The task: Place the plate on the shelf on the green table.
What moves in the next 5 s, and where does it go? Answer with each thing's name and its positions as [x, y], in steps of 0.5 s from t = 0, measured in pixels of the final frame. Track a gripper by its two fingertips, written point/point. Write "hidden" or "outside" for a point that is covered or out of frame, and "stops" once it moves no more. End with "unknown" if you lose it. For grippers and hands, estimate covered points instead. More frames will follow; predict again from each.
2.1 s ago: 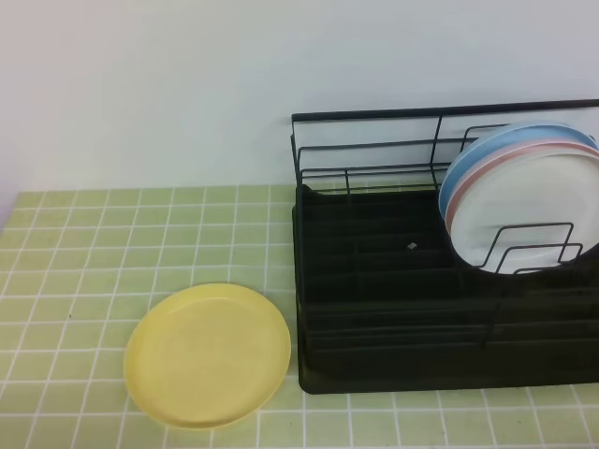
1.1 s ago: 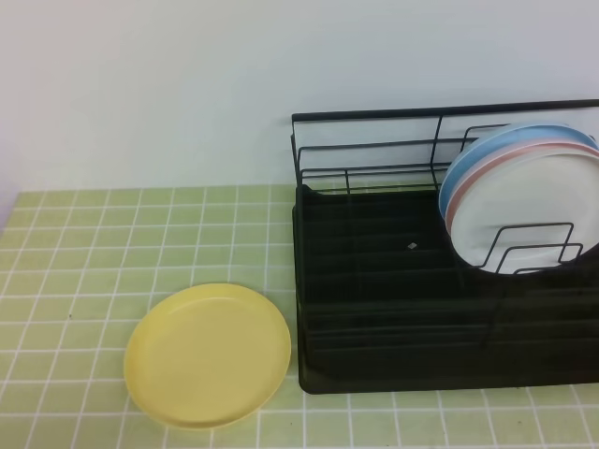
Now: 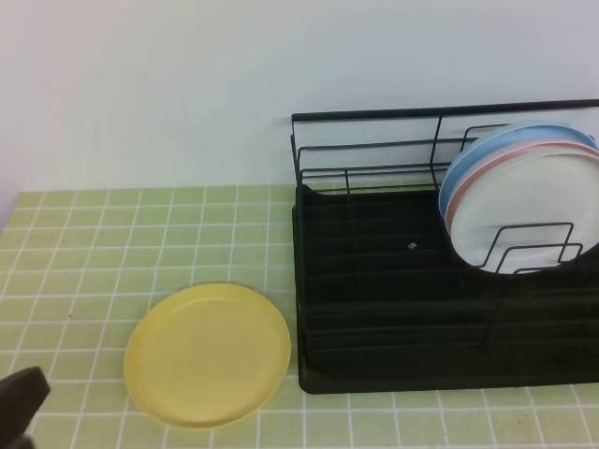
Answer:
yellow plate: [207, 356] [207, 356] [207, 356] [207, 356] [207, 356] [210, 352] [210, 331] [212, 260] [273, 213] [377, 245] [382, 255]
left gripper: [44, 377]/[32, 444] [95, 357]/[82, 373] [135, 287]/[122, 312] [151, 297]/[141, 332] [159, 296]/[147, 331] [164, 302]/[146, 337] [161, 284]/[141, 316] [149, 216]/[135, 240] [188, 170]/[180, 187] [281, 193]/[273, 207] [287, 201]/[279, 215]
right gripper: outside outside outside outside outside outside outside outside outside [557, 270]/[547, 302] [510, 269]/[508, 299]

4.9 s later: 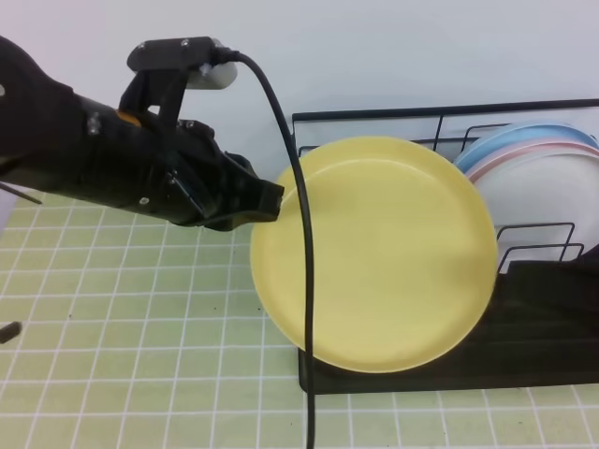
yellow plate: [373, 254] [415, 259] [429, 262] [442, 263] [504, 233] [556, 182] [539, 180] [522, 178] [554, 188] [574, 186] [555, 188]
left gripper: [282, 200]/[273, 214] [310, 205]/[303, 219] [326, 205]/[309, 219] [362, 199]/[316, 210] [386, 185]/[362, 193] [284, 196]/[270, 211] [221, 229]/[217, 263] [159, 261]/[164, 315] [139, 278]/[147, 337] stops
right gripper: [510, 272]/[505, 301] [510, 258]/[517, 288] [517, 259]/[522, 274] [529, 256]/[534, 269] [573, 234]/[577, 246] outside outside outside outside outside [590, 149]/[592, 128]

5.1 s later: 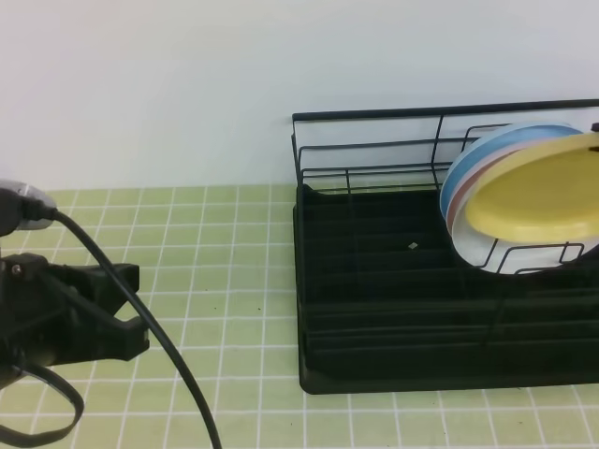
yellow plate: [551, 188] [540, 203] [532, 222] [528, 234] stops
left gripper: [138, 276]/[146, 337] [137, 276]/[145, 338] [136, 276]/[145, 338] [131, 282]/[140, 347] [120, 298]/[129, 369] [119, 317]/[124, 392] [159, 350]/[143, 423] [161, 368]/[138, 444] [43, 334]/[55, 429] outside outside
right gripper: [590, 149]/[592, 128] [575, 161]/[578, 141] [577, 170]/[575, 146] [580, 175]/[576, 149] outside outside outside outside outside outside outside

